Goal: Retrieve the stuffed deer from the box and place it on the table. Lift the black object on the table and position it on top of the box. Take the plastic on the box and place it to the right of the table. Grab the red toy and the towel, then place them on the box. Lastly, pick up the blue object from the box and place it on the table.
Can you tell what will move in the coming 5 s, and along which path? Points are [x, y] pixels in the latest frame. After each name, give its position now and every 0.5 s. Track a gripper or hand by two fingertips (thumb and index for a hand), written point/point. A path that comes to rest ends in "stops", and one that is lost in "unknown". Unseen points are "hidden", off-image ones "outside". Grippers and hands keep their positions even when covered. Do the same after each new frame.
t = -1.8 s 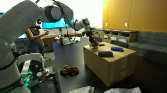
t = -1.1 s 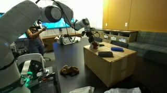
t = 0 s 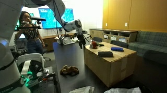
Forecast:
white towel: [82, 91] [82, 91] [82, 91] [82, 91] [82, 91] [83, 90] [83, 91] [80, 89] [81, 78] [85, 62] [89, 46]
human hand on the left: [27, 24]/[29, 24] outside outside outside outside outside outside [25, 22]/[27, 23] [30, 22]/[33, 23] [38, 22]/[40, 23] [46, 21]/[48, 23]
gripper: [85, 48]/[82, 49] [80, 61]/[78, 60] [75, 79]/[74, 75] [79, 92]/[78, 84] outside outside outside outside [75, 80]/[75, 79] [79, 58]/[79, 58] [88, 43]/[88, 43]

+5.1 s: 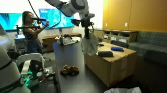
white towel: [89, 44] [95, 41] [101, 38] [103, 37] [107, 39] [110, 41] [111, 41] [106, 37] [104, 38] [104, 41] [104, 42]
human hand on the left: [47, 21]/[49, 23] [50, 24]/[52, 25] [52, 26]/[54, 27] [53, 27]/[55, 29] [50, 27]/[52, 28] [49, 27]/[51, 28] [52, 28]/[53, 29] [54, 31]/[56, 32] [55, 31]/[56, 32] [53, 30]/[55, 31] [50, 28]/[52, 29]
human hand on the right: [42, 46]/[42, 48] [42, 46]/[42, 48] [41, 46]/[42, 48] [41, 46]/[41, 48] [41, 46]/[42, 48] [41, 46]/[42, 48] [41, 46]/[42, 48] [41, 45]/[41, 47] [42, 44]/[42, 46] [43, 45]/[44, 47] [45, 46]/[45, 48]
gripper: [89, 42]/[89, 42] [97, 36]/[97, 36] [101, 35]/[101, 35] [103, 34]/[103, 34] [106, 36]/[106, 36] [112, 39]/[112, 39] [111, 38]/[111, 38] [106, 34]/[106, 34] [104, 36]/[103, 35] [105, 36]/[102, 36] [109, 36]/[104, 35]

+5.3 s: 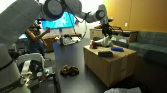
human hand on the left: [49, 28]/[50, 29] [50, 30]/[52, 31] [54, 32]/[55, 33] [54, 33]/[56, 34] [51, 32]/[52, 33] [45, 30]/[47, 31] [41, 29]/[43, 30] [43, 30]/[45, 31] [46, 32]/[47, 33] [48, 33]/[50, 34] [50, 35]/[51, 36]
human hand on the right: [46, 46]/[47, 48] [47, 46]/[47, 48] [49, 45]/[49, 47] [49, 45]/[50, 47] [49, 45]/[50, 47] [49, 46]/[49, 47] [49, 46]/[49, 48] [49, 45]/[49, 47] [49, 45]/[50, 47] stops
gripper: [111, 38]/[106, 37] [114, 44]/[110, 42] [115, 45]/[111, 43] [115, 43]/[111, 42] [113, 45]/[109, 44] [114, 45]/[110, 43] [114, 49]/[110, 47] [114, 50]/[110, 48] [111, 49]/[107, 46] [111, 48]/[107, 46] [113, 48]/[109, 45]

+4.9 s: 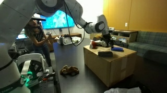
blue rectangular object: [117, 49] [117, 49] [117, 49] [117, 49] [117, 49] [117, 49] [118, 49] [118, 49] [120, 46] [118, 43] [111, 44]
human hand on the left: [50, 35]/[51, 36] [50, 35]/[52, 36] [51, 36]/[52, 37] [52, 36]/[53, 37] [53, 37]/[54, 38] [53, 38]/[55, 39] [53, 38]/[54, 39] [50, 35]/[52, 36] [47, 30]/[49, 31] outside outside
human hand on the right: [50, 44]/[50, 46] [50, 44]/[51, 46] [50, 44]/[51, 45] [50, 42]/[52, 43] [51, 40]/[53, 41] [52, 39]/[53, 40] [51, 39]/[53, 40] [51, 42]/[52, 44] [51, 46]/[52, 48] [51, 47]/[51, 49] [51, 47]/[51, 49]
gripper: [113, 48]/[108, 45] [114, 49]/[109, 46] [116, 50]/[112, 47] [116, 50]/[112, 47] [116, 49]/[113, 46] [116, 50]/[114, 47] [115, 51]/[114, 49] [115, 51]/[114, 50] [118, 47]/[117, 46] [115, 44]/[114, 44] [108, 47]/[108, 47]

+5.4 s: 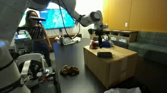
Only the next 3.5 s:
blue rectangular object: [105, 44] [93, 53] [80, 61] [70, 69] [85, 85] [86, 78] [81, 80] hidden
human hand on the left: outside outside outside [23, 30]/[25, 31] [24, 31]/[26, 32] [25, 30]/[27, 31] [25, 30]/[27, 31] [22, 19]/[24, 20]
gripper: [101, 49]/[101, 49] [88, 49]/[89, 49] [70, 54]/[71, 54] [63, 69]/[64, 69] [80, 83]/[81, 83] [79, 78]/[80, 77] [74, 77]/[75, 75] [73, 78]/[76, 74]

